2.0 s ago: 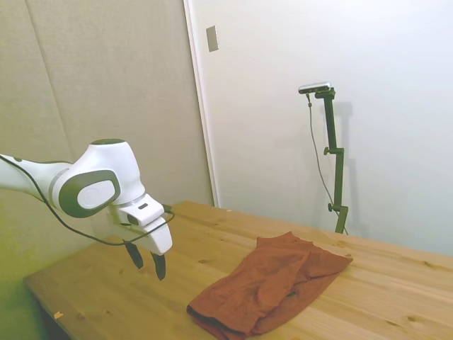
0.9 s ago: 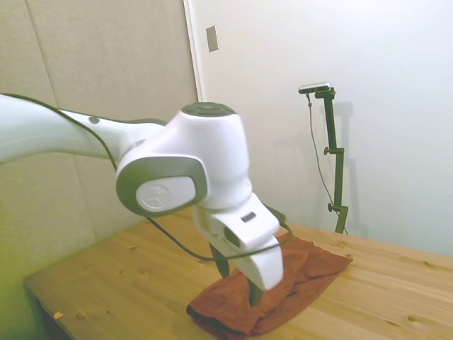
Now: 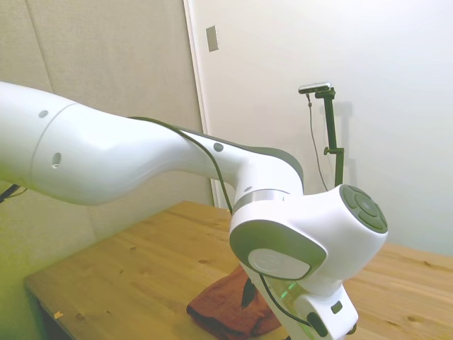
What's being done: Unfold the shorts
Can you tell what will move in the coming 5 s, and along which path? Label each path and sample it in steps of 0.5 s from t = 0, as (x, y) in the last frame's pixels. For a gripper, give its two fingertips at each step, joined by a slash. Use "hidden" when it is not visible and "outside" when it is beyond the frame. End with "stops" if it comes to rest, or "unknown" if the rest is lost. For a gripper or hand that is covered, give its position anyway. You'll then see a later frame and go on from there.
rust-red shorts: (268, 285) (268, 285) (268, 285) (267, 285) (267, 285) (265, 285) (258, 285) (253, 286) stops
gripper: outside/(248, 309) (268, 338)/(246, 300) (256, 333)/(236, 297) (249, 331)/(232, 301) (244, 323)/(237, 309) (235, 296)/(234, 295) (194, 264)/(194, 264) (176, 260)/(176, 260) (168, 259)/(161, 253) (213, 249)/(199, 235) (313, 282)/(294, 257)

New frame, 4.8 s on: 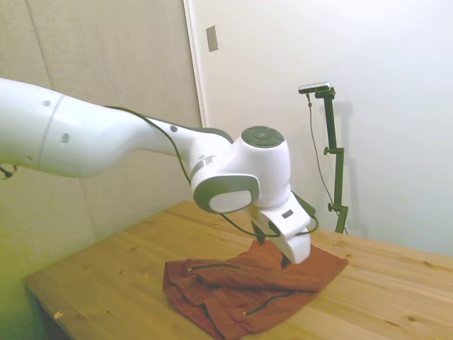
rust-red shorts: (253, 286) (253, 286) (253, 286) (253, 286) (253, 286) (253, 285) (253, 285) (255, 285) (254, 279) (251, 273) (252, 278)
gripper: (281, 264)/(261, 243) (320, 300)/(308, 273) (318, 298)/(308, 272) (312, 295)/(302, 269) (309, 291)/(304, 275) (309, 281)/(308, 278) (311, 276)/(311, 276) (304, 250)/(304, 250) (268, 211)/(268, 211) (241, 189)/(241, 189) (233, 182)/(232, 182)

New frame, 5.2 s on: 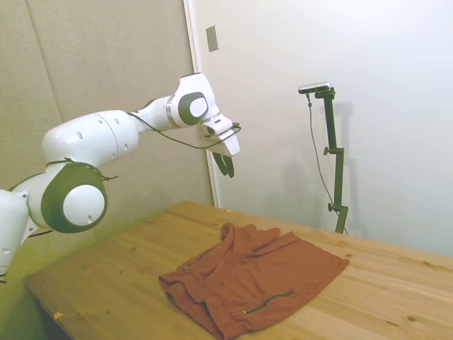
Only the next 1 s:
gripper: (232, 175)/(228, 173) (244, 188)/(234, 183) (226, 228)/(208, 218)

